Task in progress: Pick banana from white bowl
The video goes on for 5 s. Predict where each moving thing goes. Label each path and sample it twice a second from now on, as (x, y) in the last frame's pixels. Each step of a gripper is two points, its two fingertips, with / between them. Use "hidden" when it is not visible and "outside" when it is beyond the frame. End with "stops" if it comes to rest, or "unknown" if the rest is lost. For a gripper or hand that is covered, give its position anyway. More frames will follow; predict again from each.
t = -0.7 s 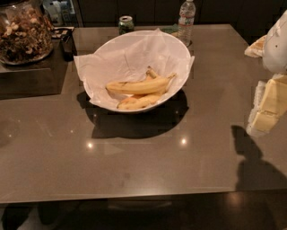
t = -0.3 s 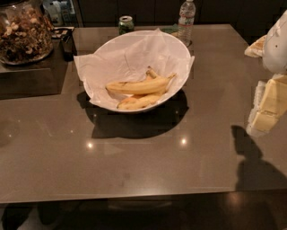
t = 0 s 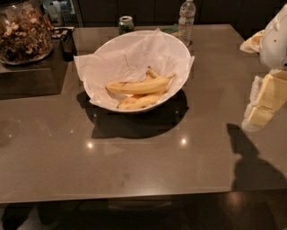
robot gripper: (249, 127)/(241, 48) (230, 111)/(221, 35) (220, 107)/(212, 34) (206, 107)/(202, 40) (180, 106)/(175, 46) (179, 106)/(175, 46) (174, 103)/(170, 49) (167, 100)/(164, 52) (160, 97)/(157, 55) (153, 94)/(150, 56) (144, 90)/(141, 55)

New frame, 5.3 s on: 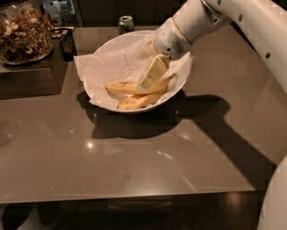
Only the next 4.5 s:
yellow banana: (139, 86) (139, 86) (139, 86) (139, 86) (138, 86) (138, 86) (138, 83) (138, 80) (143, 77) (153, 77)
robot gripper: (141, 89)/(138, 56) (140, 92)/(139, 61) (141, 98)/(142, 68) (142, 101)/(142, 72) (142, 100)/(143, 75) (144, 97)/(145, 77) (146, 93)/(146, 74) (149, 89)/(146, 71) (157, 87)/(155, 66) (167, 89)/(165, 67)

